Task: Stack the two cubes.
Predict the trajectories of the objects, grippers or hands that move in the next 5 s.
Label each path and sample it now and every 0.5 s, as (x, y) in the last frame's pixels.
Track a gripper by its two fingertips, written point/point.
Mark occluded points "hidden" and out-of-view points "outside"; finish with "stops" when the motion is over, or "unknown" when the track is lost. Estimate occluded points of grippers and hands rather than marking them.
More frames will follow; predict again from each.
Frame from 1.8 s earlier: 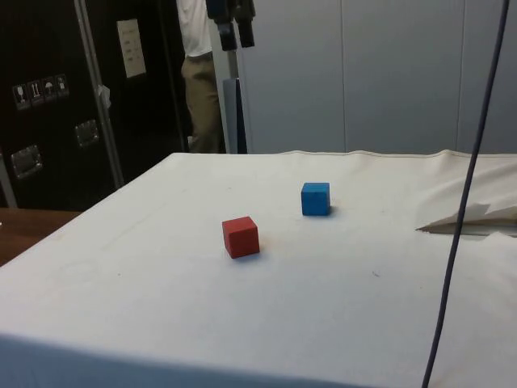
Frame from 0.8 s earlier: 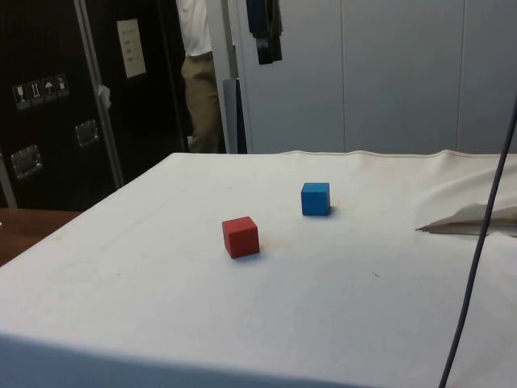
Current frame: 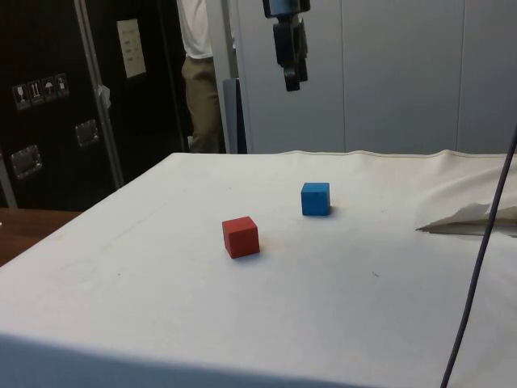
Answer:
robot gripper: (293, 90)/(301, 80) (297, 97)/(306, 86) (301, 105)/(310, 92) (303, 111)/(312, 96) (302, 123)/(310, 108) (301, 136)/(306, 120) (305, 153)/(312, 138) (308, 167)/(316, 153) (307, 175)/(316, 161) (304, 185)/(312, 169) (311, 192)/(318, 176)

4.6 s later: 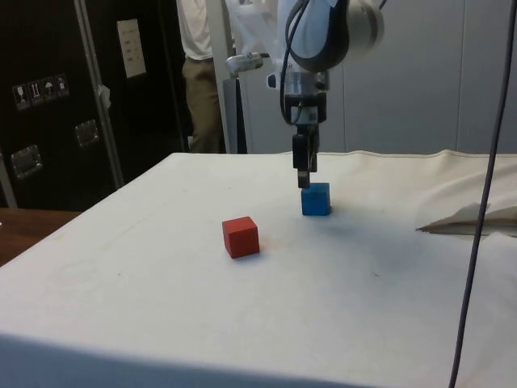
blue cube: (316, 199) (316, 199) (317, 198) (318, 193) (313, 186) (306, 177) (297, 168) (288, 159) (274, 156) (257, 158) (243, 160)
robot gripper: (304, 187)/(311, 171) (313, 193)/(320, 177) (317, 200)/(322, 184) (318, 203)/(322, 191) (313, 196)/(316, 184) (306, 188)/(309, 177) (297, 179)/(300, 168) (288, 170)/(291, 159) (274, 168)/(278, 157) (257, 170)/(262, 159) (242, 172)/(247, 161)

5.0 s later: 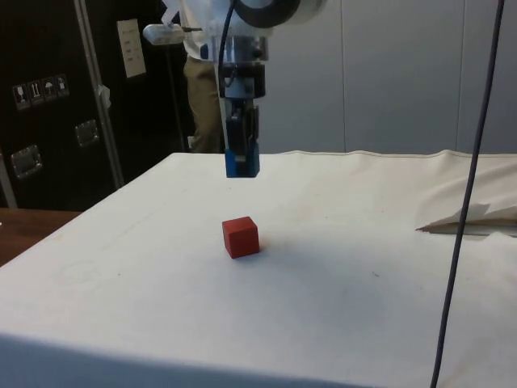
blue cube: (242, 160) (235, 165) (228, 170) (228, 178) (225, 188) (226, 197) (229, 203) (232, 211) (233, 216) stops
robot gripper: (242, 172)/(246, 162) (234, 177)/(240, 166) (228, 183)/(233, 171) (228, 193)/(233, 181) (225, 202)/(230, 190) (227, 211)/(232, 198) (230, 217)/(235, 204) (231, 221)/(237, 204) (227, 213)/(236, 192) (221, 196)/(233, 177) (217, 183)/(230, 166)

